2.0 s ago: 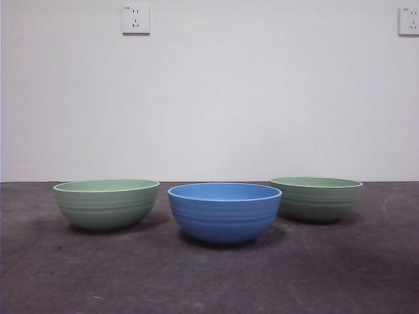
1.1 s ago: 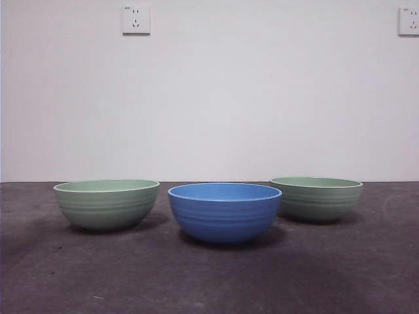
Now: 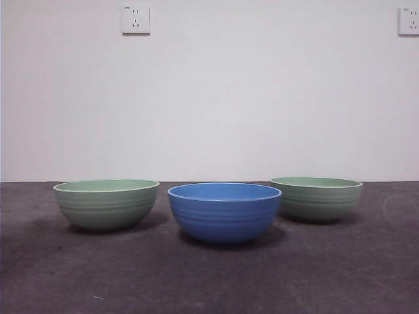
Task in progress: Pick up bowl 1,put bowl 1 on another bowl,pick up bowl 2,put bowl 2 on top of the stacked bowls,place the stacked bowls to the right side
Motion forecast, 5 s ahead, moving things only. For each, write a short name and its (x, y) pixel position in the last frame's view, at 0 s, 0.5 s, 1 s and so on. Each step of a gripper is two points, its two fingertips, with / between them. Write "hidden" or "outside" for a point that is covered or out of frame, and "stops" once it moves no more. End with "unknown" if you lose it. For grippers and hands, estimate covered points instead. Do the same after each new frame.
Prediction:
green bowl: (316, 200) (316, 200) (316, 200) (316, 200) (316, 200) (316, 200) (313, 178) (261, 156) (224, 190) (225, 198) (225, 198)
right gripper: outside outside (377, 39)/(418, 66) (340, 129)/(405, 149) (328, 172)/(386, 186) (339, 185)/(365, 191) (347, 167)/(357, 168) (299, 144)/(307, 145) (261, 176)/(275, 177) (266, 130)/(294, 136) (304, 5)/(333, 22)

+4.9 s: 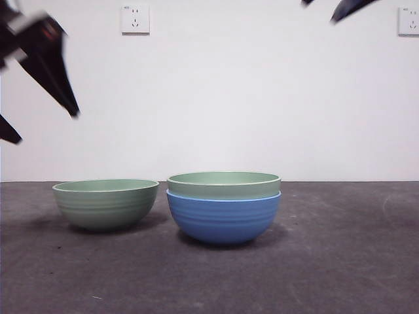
green bowl: (225, 198) (225, 198) (225, 198) (225, 198) (225, 198) (225, 198) (225, 198) (225, 198) (225, 198) (228, 196) (232, 194)
green bowl: (106, 205) (106, 205) (106, 205) (112, 184) (194, 121) (220, 151) (227, 179) (227, 179) (227, 179) (230, 179) (233, 179)
left gripper: (20, 142)/(77, 116) (30, 192)/(89, 186) (48, 193)/(68, 190) (63, 175)/(70, 176) (145, 117)/(151, 119) (162, 148)/(180, 147) (151, 107)/(182, 97) outside outside outside outside
right gripper: (304, 5)/(333, 22) outside outside outside outside outside outside (277, 60)/(340, 90) (260, 140)/(319, 166) (259, 187)/(298, 205) (269, 188)/(288, 197)

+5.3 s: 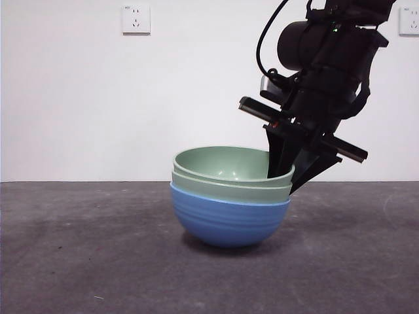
green bowl: (232, 194) (297, 164) (332, 175) (334, 188) stops
green bowl: (233, 179) (299, 151) (334, 162) (335, 175) stops
blue bowl: (230, 211) (296, 180) (332, 190) (334, 202) stops
right gripper: (269, 187)/(287, 196) (332, 162)/(347, 168) (364, 174)/(384, 179) (361, 170)/(391, 179) (359, 112)/(397, 124) outside outside outside outside outside outside

